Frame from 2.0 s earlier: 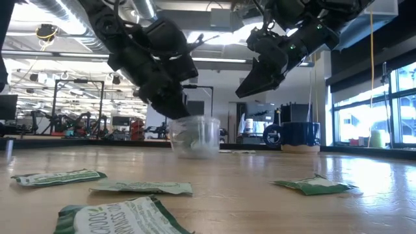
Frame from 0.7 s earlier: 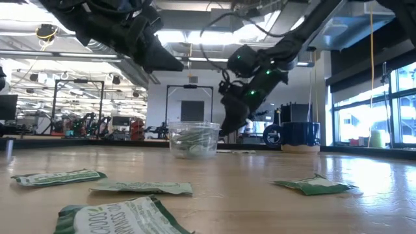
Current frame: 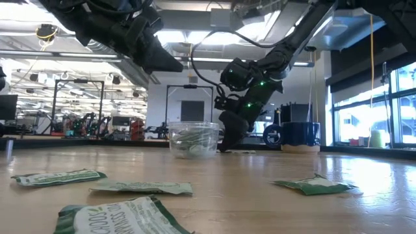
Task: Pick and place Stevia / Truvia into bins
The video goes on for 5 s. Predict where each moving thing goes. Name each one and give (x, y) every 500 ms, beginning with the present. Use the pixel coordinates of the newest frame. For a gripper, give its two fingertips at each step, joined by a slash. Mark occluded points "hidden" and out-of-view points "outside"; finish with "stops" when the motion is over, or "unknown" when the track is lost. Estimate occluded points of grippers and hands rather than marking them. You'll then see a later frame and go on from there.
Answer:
green sweetener packet: (224, 151) (224, 151) (221, 146) (207, 120) (199, 107) (196, 117) (194, 126) stops
robot's left gripper: (182, 70)/(182, 68) (181, 71)/(181, 70) (181, 71)/(181, 70) (181, 72)/(181, 71) (180, 73)/(180, 72) (178, 77)/(178, 76) (178, 77)/(178, 76) (178, 78)/(177, 77) stops
robot's right gripper: (223, 152)/(224, 152) (224, 153)/(225, 153) (225, 152)/(226, 152) (215, 119)/(215, 119) (204, 106)/(204, 106) (200, 118)/(200, 118) (201, 119)/(201, 118) (227, 110)/(228, 110) (244, 130)/(245, 130) (241, 130)/(242, 131) (244, 140)/(245, 140)

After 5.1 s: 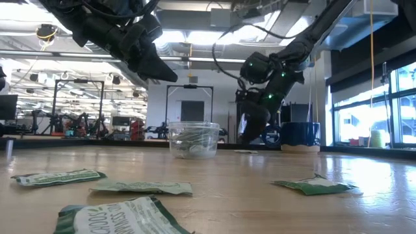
green sweetener packet: (246, 151) (246, 151) (247, 151) (247, 151) (248, 151) (248, 151) (248, 151) (243, 145) (223, 118) (203, 99) (197, 117)
robot's right gripper: (244, 143)/(245, 143) (246, 153)/(247, 152) (247, 150)/(247, 150) (237, 118)/(237, 118) (242, 134)/(245, 135) (244, 149)/(246, 148) (247, 154)/(248, 154) (248, 151)/(248, 151) (222, 118)/(222, 118) (202, 98)/(202, 98) (200, 117)/(200, 117)

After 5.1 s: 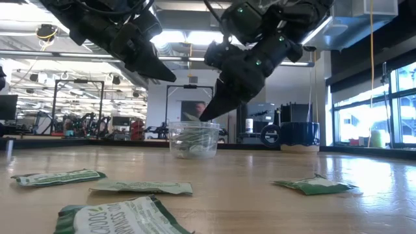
green sweetener packet: (196, 121) (194, 124) (194, 124) (194, 124) (194, 124) (194, 124) (194, 124) (194, 124) (194, 128) (194, 131) (194, 131)
green sweetener packet: (59, 177) (59, 177) (59, 177) (59, 177) (60, 177) (63, 173) (83, 149) (160, 105) (192, 107) (194, 126) (194, 127)
robot's left gripper: (175, 80)/(174, 79) (174, 79)/(173, 77) (143, 52)/(137, 50) (108, 98)/(93, 97) (85, 150)/(57, 152) (71, 176)/(57, 179) (81, 125)/(80, 125) (193, 59)/(193, 59) (194, 114)/(194, 114) (190, 126)/(190, 126) (195, 118)/(194, 116)
robot's right gripper: (201, 121)/(201, 121) (199, 120)/(200, 120) (215, 92)/(215, 94) (211, 89)/(212, 91) (209, 87)/(210, 89) (210, 88)/(211, 90) (212, 91)/(213, 93) (240, 102)/(240, 103) (244, 105)/(243, 106) (243, 105)/(243, 106) (247, 92)/(244, 95)

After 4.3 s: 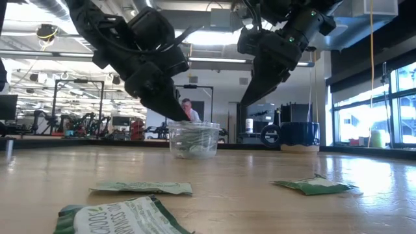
green sweetener packet: (314, 186) (314, 186) (314, 186) (314, 186) (313, 186) (300, 172) (249, 104) (204, 80) (193, 111) (194, 128) (194, 129)
robot's left gripper: (191, 125)/(191, 125) (191, 124)/(191, 124) (196, 85)/(194, 83) (168, 54)/(165, 50) (166, 56)/(162, 51) (166, 56)/(162, 51) (166, 56)/(162, 52) (161, 56)/(157, 52) (156, 56)/(151, 51) stops
robot's right gripper: (243, 105)/(243, 106) (241, 99)/(240, 101) (247, 79)/(241, 83) (288, 129)/(275, 131) (304, 165)/(293, 164) (302, 191)/(297, 190) (270, 126)/(269, 126) (200, 77)/(200, 77) (193, 109)/(193, 109) (197, 131)/(197, 131) (196, 126)/(198, 126)

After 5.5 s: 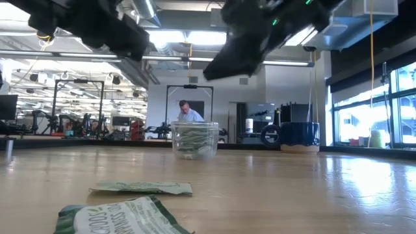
green sweetener packet: (142, 188) (142, 188) (142, 188) (142, 188) (147, 188) (155, 187) (153, 185) (146, 164) (173, 120) (195, 99) (196, 122)
robot's left gripper: (147, 44)/(138, 39) (142, 57)/(128, 52) (146, 146)/(129, 147) (133, 165)/(119, 168) (127, 166)/(113, 168) (125, 193)/(117, 196) (121, 197)/(121, 197) (121, 184)/(121, 184) (158, 85)/(158, 85) (192, 102)/(192, 102) (190, 125)/(190, 125)
robot's right gripper: (204, 77)/(206, 80) (217, 60)/(219, 65) (219, 64)/(221, 69) (220, 66)/(222, 71) (220, 67)/(222, 72) (221, 68)/(223, 73) (221, 68)/(223, 73) (224, 74)/(226, 78) (225, 74)/(226, 78) (226, 76)/(228, 81) (231, 83)/(233, 87)

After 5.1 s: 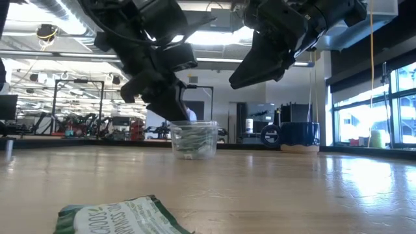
green sweetener packet: (121, 220) (121, 220) (121, 220) (121, 220) (121, 220) (120, 195) (120, 170) (136, 114) (181, 73) (186, 82) (190, 112)
robot's left gripper: (189, 130)/(189, 130) (190, 130)/(189, 130) (188, 97)/(187, 97) (158, 24)/(154, 21) (134, 23)/(129, 18) (98, 13)/(89, 7) (89, 13)/(79, 6) (88, 15)/(79, 8) (79, 14)/(69, 7) outside outside
robot's right gripper: (231, 83)/(233, 87) (231, 83)/(233, 87) (228, 77)/(229, 82) (225, 18)/(218, 28) (129, 15)/(128, 34) (69, 197)/(86, 181) (121, 202)/(123, 198) (115, 117)/(116, 116) (174, 74)/(174, 74) (177, 83)/(177, 83) (185, 111)/(185, 111)

